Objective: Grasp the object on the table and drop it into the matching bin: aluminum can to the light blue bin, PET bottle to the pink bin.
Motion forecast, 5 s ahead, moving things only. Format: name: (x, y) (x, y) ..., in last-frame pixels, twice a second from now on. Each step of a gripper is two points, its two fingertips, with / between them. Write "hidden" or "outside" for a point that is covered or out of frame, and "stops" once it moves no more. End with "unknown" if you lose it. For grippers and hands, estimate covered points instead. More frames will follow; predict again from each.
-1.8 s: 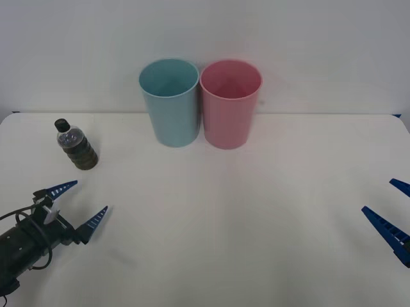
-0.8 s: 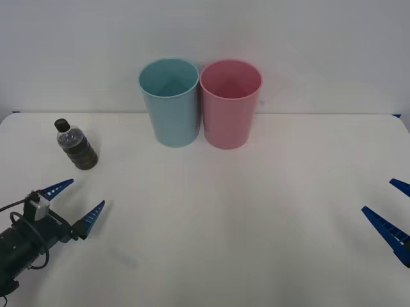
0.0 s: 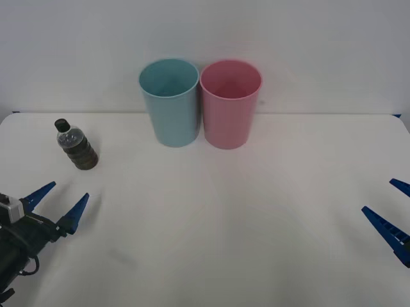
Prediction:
PET bottle with black cap: (77, 146) (77, 146) (77, 146) (77, 146) (77, 146) (77, 146) (77, 145) (74, 139) (64, 123) (70, 100) (82, 74)
robot's left gripper: (86, 195)/(55, 185) (76, 186)/(44, 183) (70, 174)/(37, 175) (83, 162)/(50, 163) (90, 150)/(59, 152) (97, 140)/(66, 143) (93, 142)/(74, 143) (88, 143)/(81, 143) (81, 124)/(74, 123) (56, 94)/(47, 94) (56, 62)/(48, 62)

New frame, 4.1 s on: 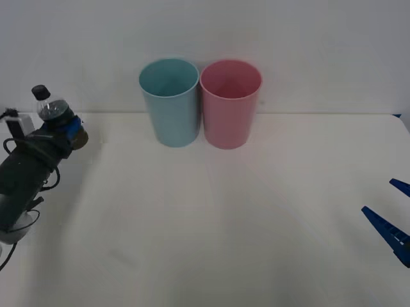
PET bottle with black cap: (61, 119) (73, 93) (85, 67) (106, 45) (166, 38) (224, 32) (247, 31) (244, 42) (227, 99) hidden hidden
robot's left gripper: (72, 115)/(65, 114) (53, 85)/(45, 85) (64, 55)/(55, 54) (129, 41)/(121, 39) (195, 31)/(187, 28) (235, 33)/(227, 29) (258, 33)/(250, 29) (264, 35)/(242, 25) (258, 35)/(223, 22) (213, 43)/(181, 31) (151, 61)/(122, 47)

